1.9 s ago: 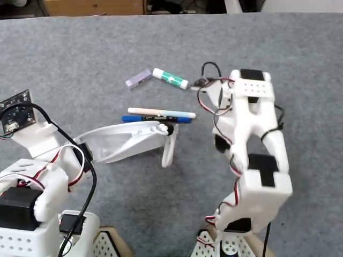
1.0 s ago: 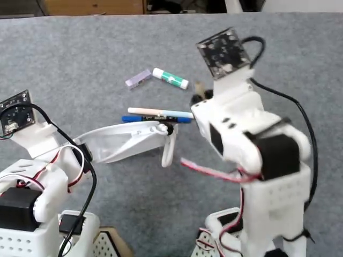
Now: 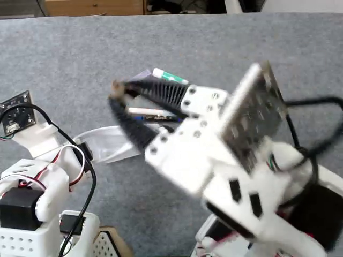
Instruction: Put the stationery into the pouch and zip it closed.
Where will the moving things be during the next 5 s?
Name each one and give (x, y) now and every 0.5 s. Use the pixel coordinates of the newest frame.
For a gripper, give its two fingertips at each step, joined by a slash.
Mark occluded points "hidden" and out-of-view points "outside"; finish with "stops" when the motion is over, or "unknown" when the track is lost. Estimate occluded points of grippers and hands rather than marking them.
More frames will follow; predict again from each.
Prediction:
beige pen: (129, 97) (97, 143) (84, 133) (85, 125) (91, 127) (100, 138) (107, 147) hidden hidden hidden hidden
right gripper: (111, 97)/(123, 84) (76, 147)/(86, 129) (63, 137)/(71, 119) (66, 126)/(74, 111) (100, 112)/(109, 100) (149, 98)/(160, 88) (191, 90)/(202, 83) (194, 108)/(205, 100) (184, 118)/(193, 107) (176, 119)/(183, 106) (176, 117)/(181, 108)

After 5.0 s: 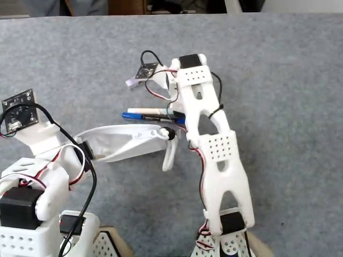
pastel pink and blue pen: (162, 112) (169, 111) (182, 100) (182, 64) (141, 64) (92, 99) (87, 123) (169, 115) (206, 128) (212, 152) (209, 158)
right gripper: (176, 117)/(181, 108) (184, 119)/(187, 112) (199, 112)/(203, 106) (196, 90)/(205, 83) (155, 96)/(167, 84) (116, 123)/(126, 109) (118, 139)/(125, 122) (187, 139)/(195, 130) (218, 153)/(226, 148) (223, 174)/(230, 169) (216, 174)/(228, 166)

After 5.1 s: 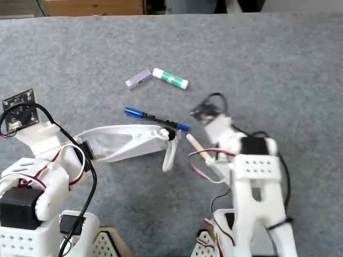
pastel pink and blue pen: (208, 160) (208, 160) hidden hidden hidden (215, 157) (226, 115) (195, 83) (148, 105) (102, 126) hidden
right gripper: (214, 173)/(227, 165) (199, 155)/(211, 146) (191, 149)/(202, 140) (191, 145)/(198, 140) (194, 144)/(201, 139) (198, 142)/(205, 137) (210, 90)/(220, 85) (176, 60)/(192, 51) (124, 93)/(135, 80) (73, 126)/(78, 108) (55, 140)/(58, 118)

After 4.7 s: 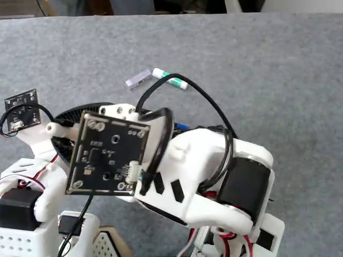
green and white glue stick: (170, 79) (170, 79) (170, 79) (170, 79) (170, 79) (170, 79) (168, 84) (188, 61) (188, 49) (144, 83) (91, 128)
right gripper: (52, 139)/(55, 119) (57, 141)/(60, 118) (117, 102)/(128, 84) (188, 73)/(205, 62) (195, 90)/(208, 80) (176, 92)/(187, 81) (173, 95)/(182, 87) (192, 75)/(199, 69) (192, 69)/(202, 62) (156, 104)/(165, 93) (111, 148)/(119, 133)

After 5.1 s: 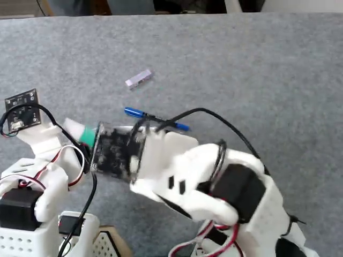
green and white glue stick: (92, 139) (119, 142) (116, 115) (90, 122) (91, 135) (97, 138) (102, 141) (104, 140) (101, 134) (98, 132) hidden
right gripper: (113, 154)/(119, 140) (137, 157)/(143, 143) (134, 138)/(143, 124) (111, 141)/(118, 123) (107, 152)/(111, 133) (110, 157)/(115, 137) (117, 162)/(121, 140) (120, 163)/(123, 139) (119, 154)/(122, 129) (114, 144)/(118, 119) (110, 138)/(114, 114)

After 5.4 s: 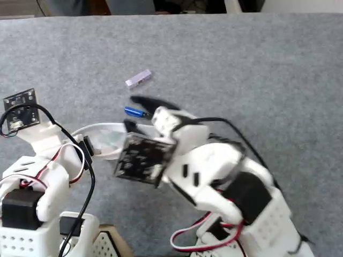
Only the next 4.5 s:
blue marker: (156, 119) (156, 119) (156, 119) (156, 119) (159, 114) (160, 116) (168, 82) (147, 64) (104, 75) (69, 102)
right gripper: (125, 121)/(131, 98) (202, 111)/(214, 99) (182, 121)/(195, 110) (167, 128)/(176, 117) (170, 124)/(176, 116) (174, 126)/(179, 120) (185, 99)/(190, 94) (163, 93)/(172, 87) (125, 103)/(134, 95) (94, 125)/(100, 114)

